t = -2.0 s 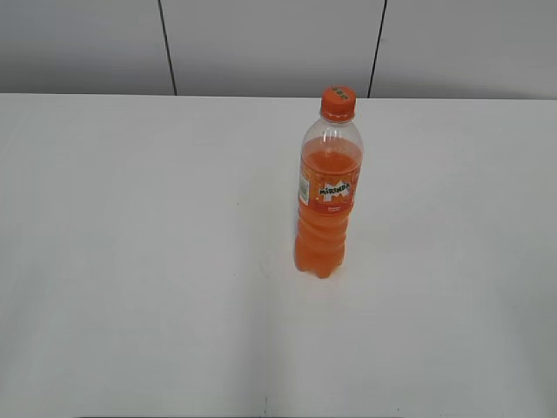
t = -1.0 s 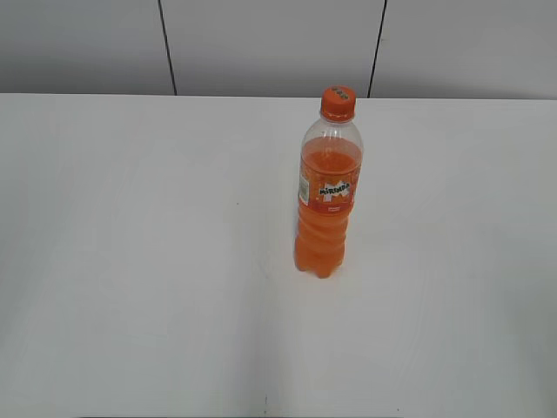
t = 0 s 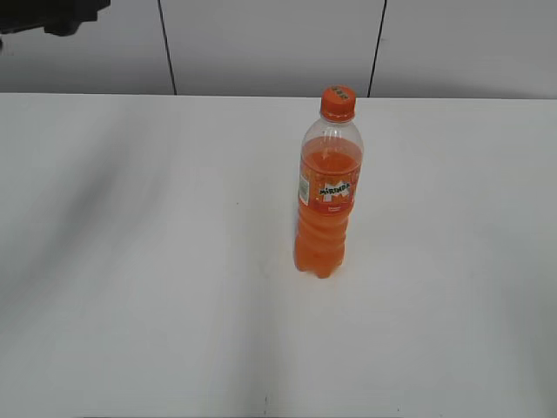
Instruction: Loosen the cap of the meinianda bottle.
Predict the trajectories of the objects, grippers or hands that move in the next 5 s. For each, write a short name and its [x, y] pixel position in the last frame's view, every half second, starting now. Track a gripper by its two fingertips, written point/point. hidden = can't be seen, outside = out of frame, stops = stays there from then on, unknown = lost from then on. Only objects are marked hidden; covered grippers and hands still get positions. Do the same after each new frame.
robot's left gripper: outside [108, 39]/[148, 48] [198, 132]/[225, 148] [233, 190]/[252, 214] [256, 213]/[273, 242] [260, 211]/[284, 246] [270, 180]/[295, 214] [274, 202]/[298, 236] [290, 209]/[311, 243] [318, 208]/[340, 244] [328, 211]/[351, 244]

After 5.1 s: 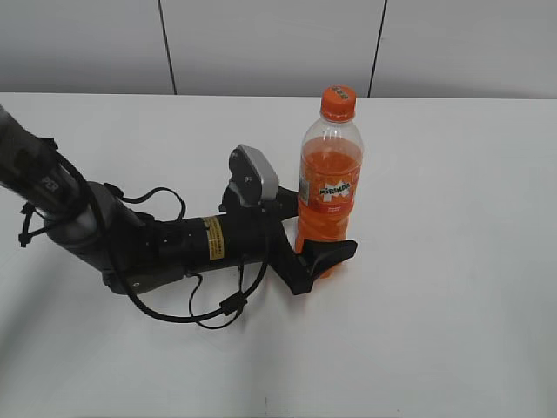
orange Mirinda soda bottle: [328, 187] [328, 187] [328, 184] [312, 181] [275, 178] [276, 201] [293, 214] [293, 217] stops
robot's left gripper: [332, 210]/[355, 243] [341, 200]/[364, 232] [347, 207]/[362, 229] [336, 209]/[347, 232] [294, 192]/[302, 219] [295, 230]/[300, 258] [315, 245]/[321, 271] [320, 247]/[326, 274] [322, 249]/[327, 277] [322, 249]/[327, 276] [321, 244]/[327, 272]

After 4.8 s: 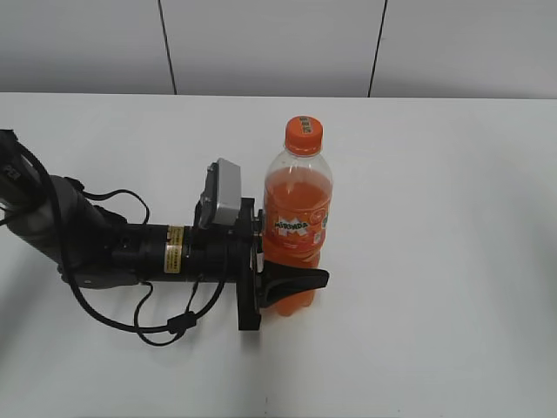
robot's right gripper: outside outside [399, 19]/[455, 16] [312, 37]/[371, 47] [256, 63]/[321, 67] [273, 113]/[335, 110] [279, 126]/[330, 121] [279, 129]/[321, 125] [283, 130]/[312, 125] [283, 134]/[308, 124] [283, 142]/[293, 121]

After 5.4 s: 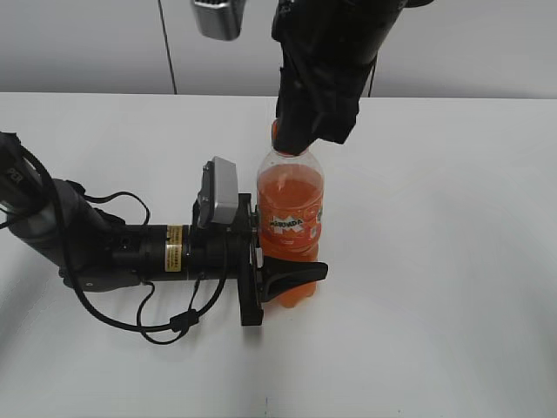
robot's right gripper: [284, 147]/[282, 122] [291, 148]/[277, 122] [276, 153]/[269, 119] [256, 149]/[274, 120] [252, 29]/[298, 25] [263, 79]/[309, 74] [270, 124]/[314, 117] [278, 124]/[308, 118] [283, 125]/[307, 115] [285, 127]/[305, 113] [291, 131]/[296, 108]

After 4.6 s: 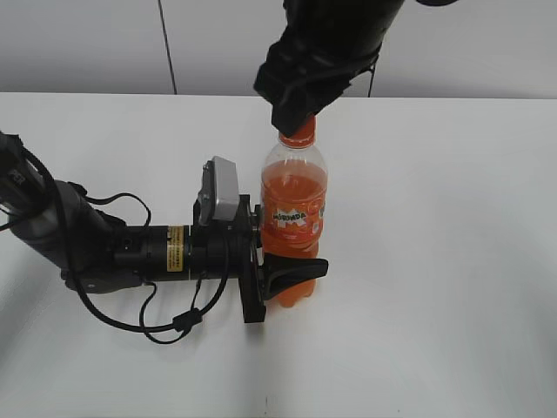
robot's right gripper: [287, 128]/[303, 112] [292, 122]/[292, 109] [284, 115]/[284, 115] [288, 83]/[293, 79] [276, 97]/[337, 87] [271, 122]/[329, 110] [277, 127]/[320, 117] [285, 127]/[310, 118] [288, 135]/[298, 115] [297, 139]/[286, 114] [303, 138]/[281, 115]

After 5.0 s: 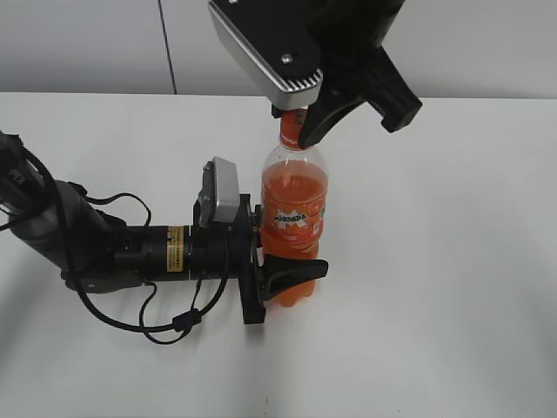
robot's right gripper: [303, 138]/[281, 115] [302, 139]/[282, 115] [298, 146]/[273, 109] [289, 137]/[274, 89] [244, 61]/[292, 46] [257, 91]/[312, 86] [270, 122]/[322, 113] [283, 123]/[310, 115] [285, 125]/[307, 112] [297, 133]/[292, 107] [305, 132]/[286, 108]

